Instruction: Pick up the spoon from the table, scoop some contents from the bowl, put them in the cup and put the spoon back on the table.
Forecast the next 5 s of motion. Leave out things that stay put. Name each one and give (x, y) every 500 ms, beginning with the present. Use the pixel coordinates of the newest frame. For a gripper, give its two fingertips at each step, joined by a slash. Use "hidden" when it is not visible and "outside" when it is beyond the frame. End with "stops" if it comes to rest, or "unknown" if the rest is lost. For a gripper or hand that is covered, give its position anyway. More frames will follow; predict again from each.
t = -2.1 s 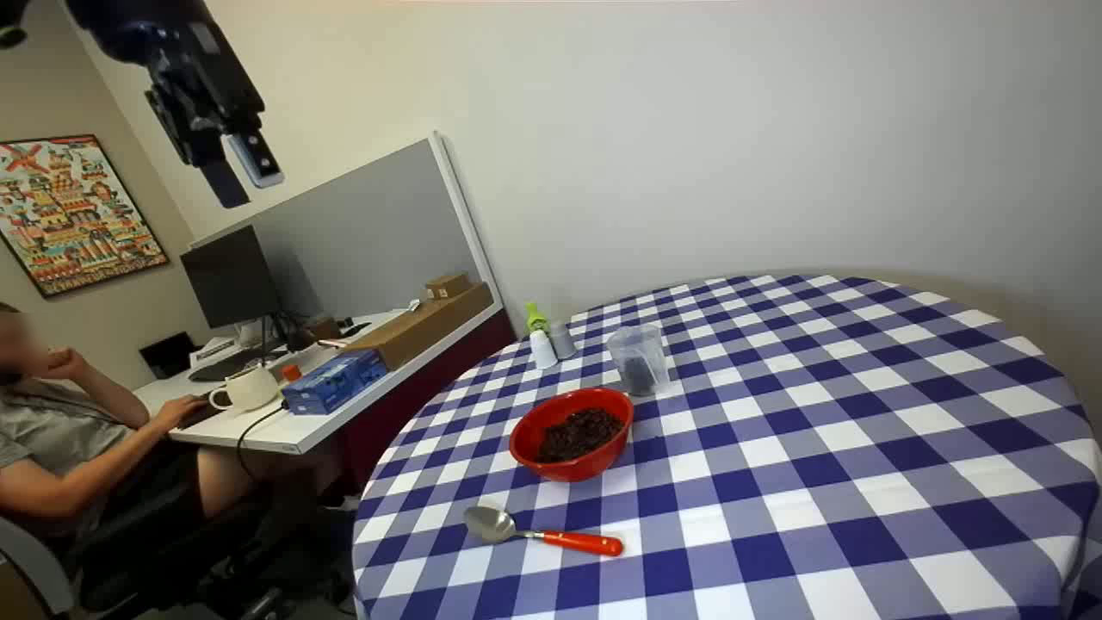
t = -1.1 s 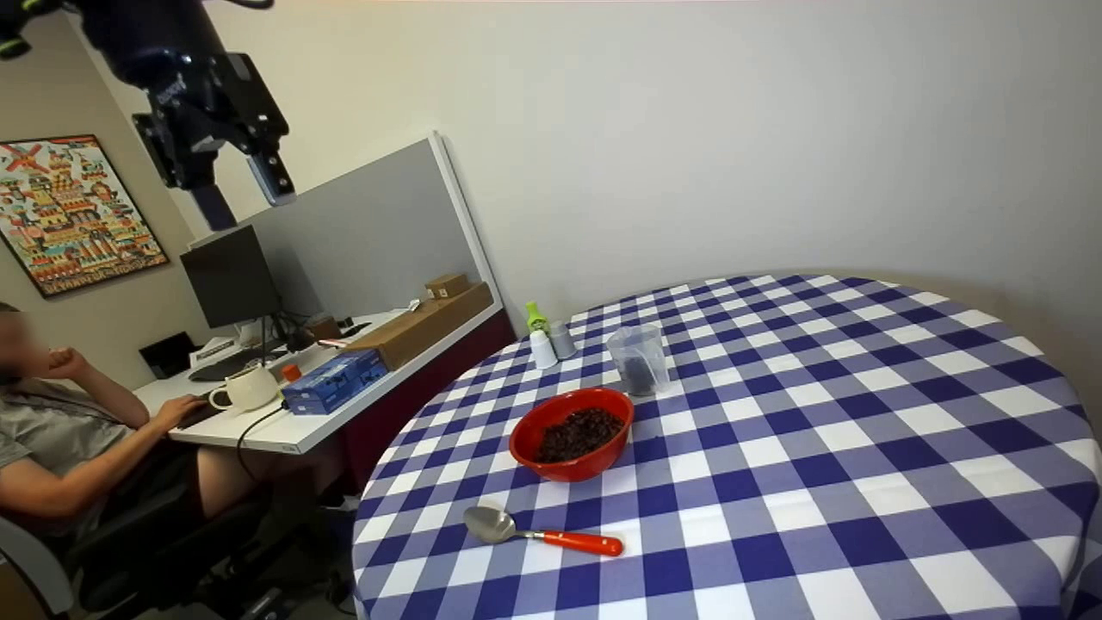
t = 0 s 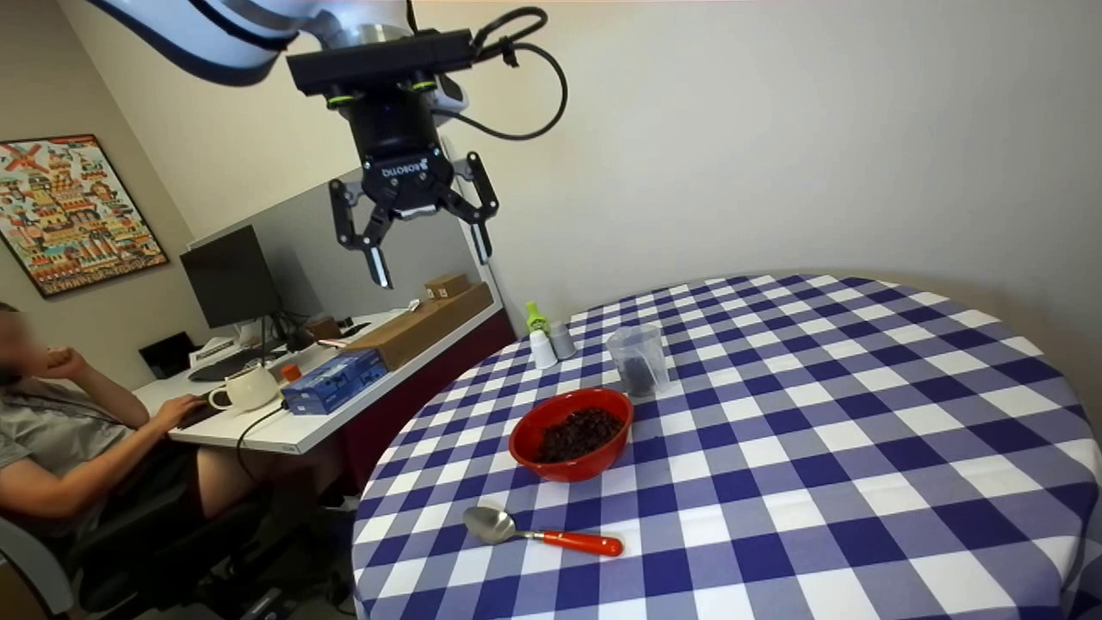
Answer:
gripper: (485, 265)/(397, 289) (567, 268)/(486, 304) (620, 304)/(533, 345) (637, 345)/(546, 384) (642, 377)/(556, 415) (637, 412)/(556, 444) (633, 441)/(562, 474) (631, 464)/(562, 499) (624, 489)/(556, 526) (620, 513)/(551, 552) (617, 539)/(580, 563)

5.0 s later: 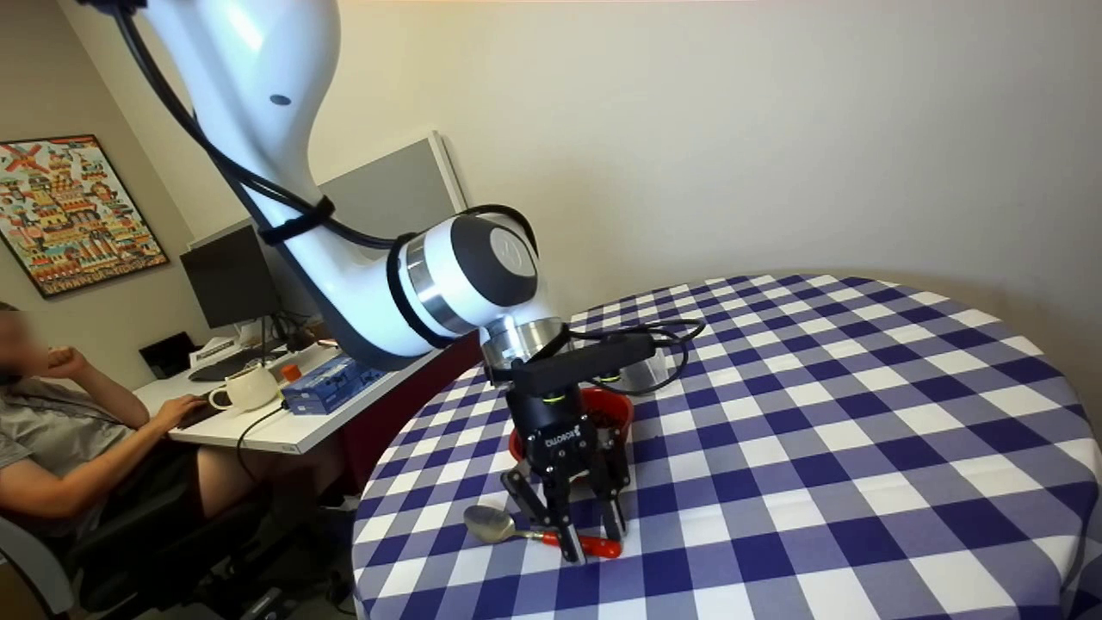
metal spoon with red handle: (542, 532) (550, 528) (557, 524) (561, 521) (565, 519) (567, 515) (546, 483) (526, 452) (514, 419) (557, 371) (595, 347)
gripper: (617, 539)/(580, 563) (608, 547)/(594, 555) (611, 545)/(588, 560) (625, 532)/(568, 567) (626, 539)/(591, 562) (618, 543)/(603, 553) (611, 533)/(597, 542) (576, 480)/(562, 487) (561, 435)/(548, 441) (616, 357)/(606, 364) (647, 310)/(642, 318)

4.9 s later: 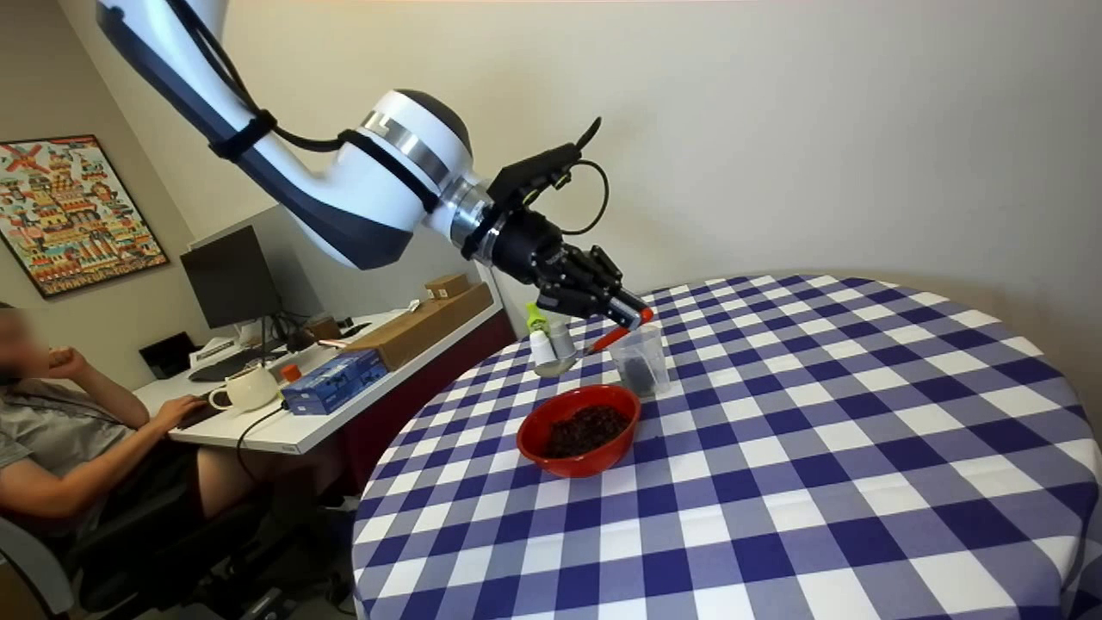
metal spoon with red handle: (592, 344) (613, 364) (623, 390) (620, 401) (620, 403) (617, 410) (613, 418) (609, 426) (598, 432) (582, 433) (569, 423)
gripper: (644, 313)/(639, 321) (659, 317)/(657, 326) (665, 359)/(662, 371) (661, 374)/(657, 387) (658, 374)/(655, 388) (653, 390)/(651, 404) (649, 391)/(646, 406) (648, 404)/(642, 419) (640, 411)/(633, 427) (616, 421)/(605, 435) (600, 418)/(587, 431)

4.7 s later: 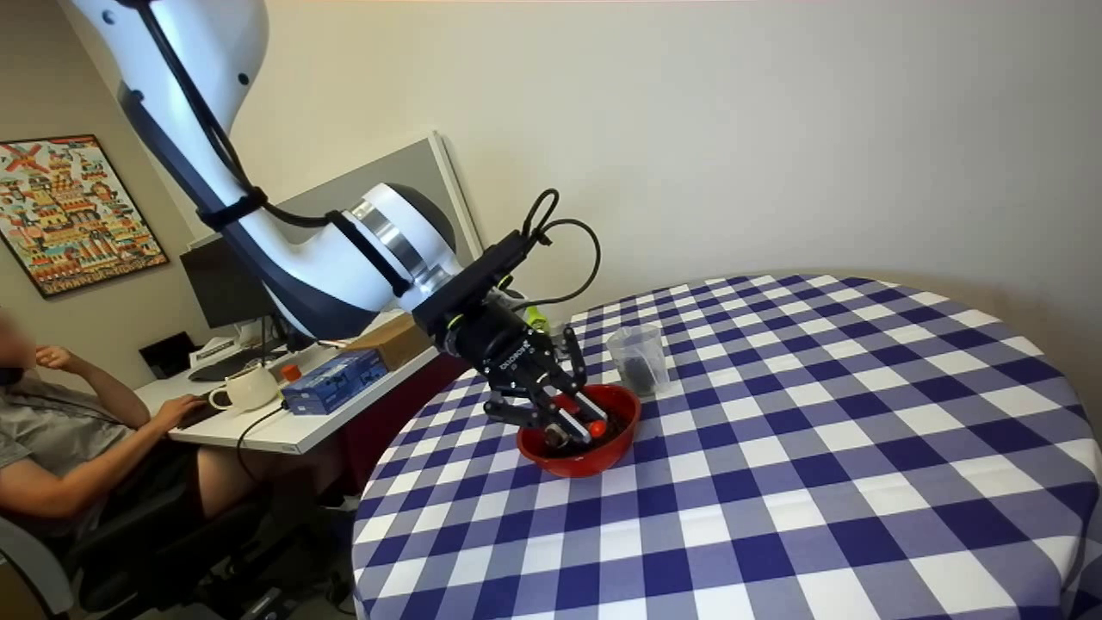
metal spoon with red handle: (572, 432) (567, 415) (563, 394) (568, 360) (585, 338) (604, 322) (621, 319) (630, 320) (646, 318) (650, 316) (639, 313)
gripper: (604, 420)/(592, 433) (601, 417)/(587, 429) (596, 409)/(580, 418) (593, 381)/(578, 389) (600, 349)/(586, 356) (613, 331)/(600, 338) (635, 328)/(623, 336) (645, 319)/(633, 329) (667, 304)/(658, 315) (684, 294)/(677, 307) (674, 281)/(668, 295)

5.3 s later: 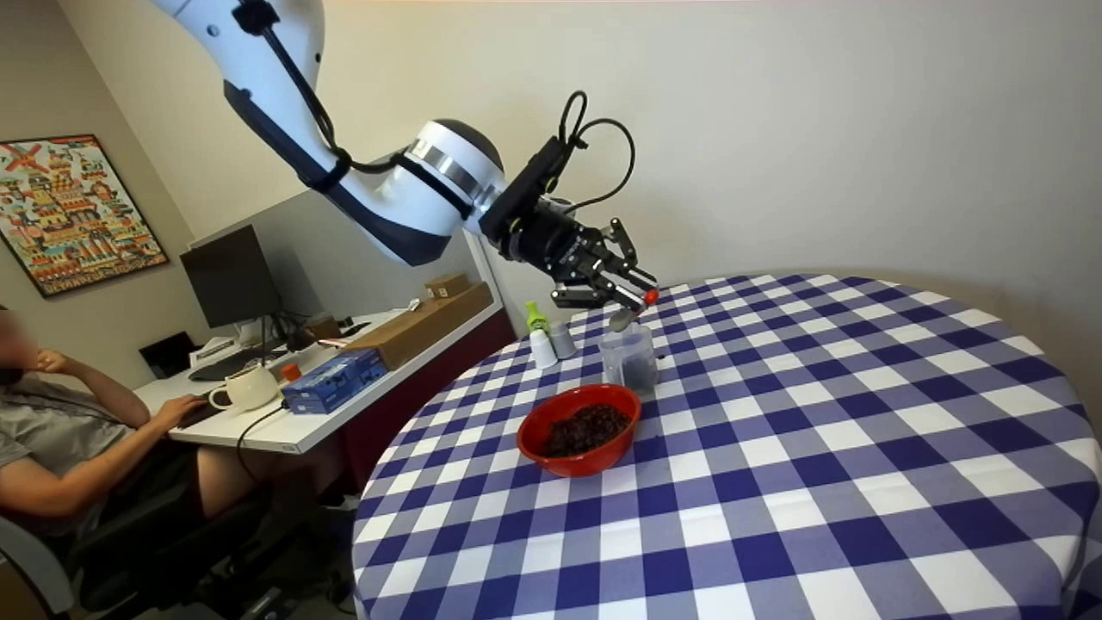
metal spoon with red handle: (634, 312) (639, 261) (642, 346) (644, 437) (627, 391) (595, 257) (557, 241) (515, 304) (498, 407) (514, 466) (533, 480)
gripper: (657, 291)/(647, 303) (671, 263)/(657, 275) (640, 363)/(622, 369) (633, 467)/(613, 468) (625, 440)/(606, 442) (601, 251)/(585, 256) (579, 252)/(561, 255) (545, 320)/(527, 321) (552, 422)/(532, 427) (589, 458)/(578, 469) (591, 471)/(581, 485)

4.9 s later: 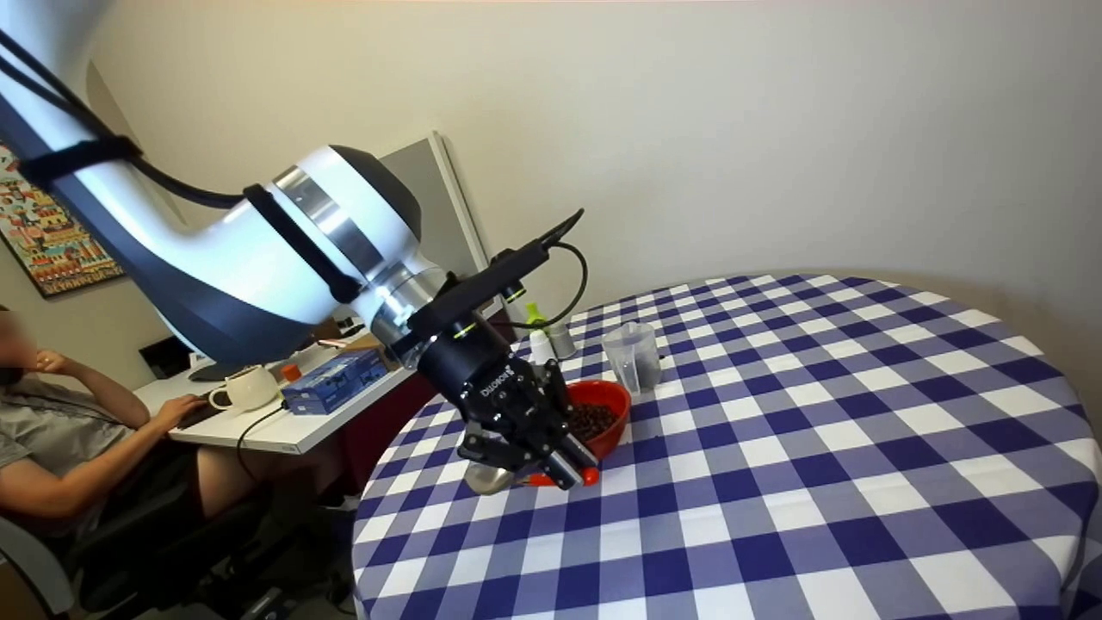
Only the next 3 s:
metal spoon with red handle: (532, 477) (542, 502) (550, 529) (559, 529) stops
gripper: (590, 467)/(580, 482) (596, 502)/(585, 518) (600, 534)/(588, 550) (621, 533)/(601, 562) (606, 504)/(540, 556) (578, 331)/(496, 363) (601, 228)/(526, 253)

